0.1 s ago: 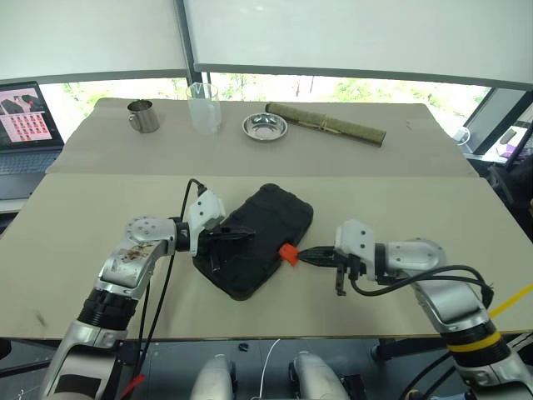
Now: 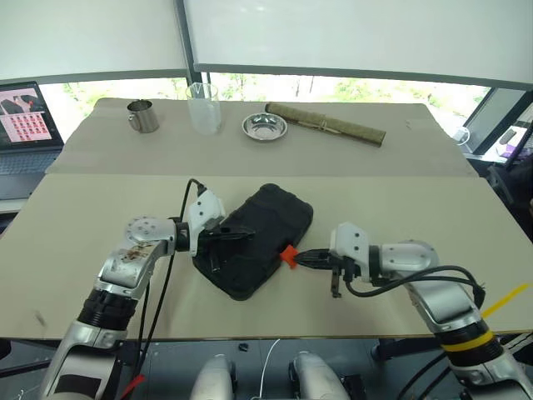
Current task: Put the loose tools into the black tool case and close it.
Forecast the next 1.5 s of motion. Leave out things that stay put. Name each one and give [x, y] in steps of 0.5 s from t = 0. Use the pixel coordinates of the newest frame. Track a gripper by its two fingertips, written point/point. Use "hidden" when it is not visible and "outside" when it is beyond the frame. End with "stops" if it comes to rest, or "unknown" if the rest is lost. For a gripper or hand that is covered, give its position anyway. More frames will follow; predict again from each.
right gripper: [294, 257]/[294, 260] [285, 257]/[285, 260] [281, 258]/[281, 261] [277, 258]/[278, 262]

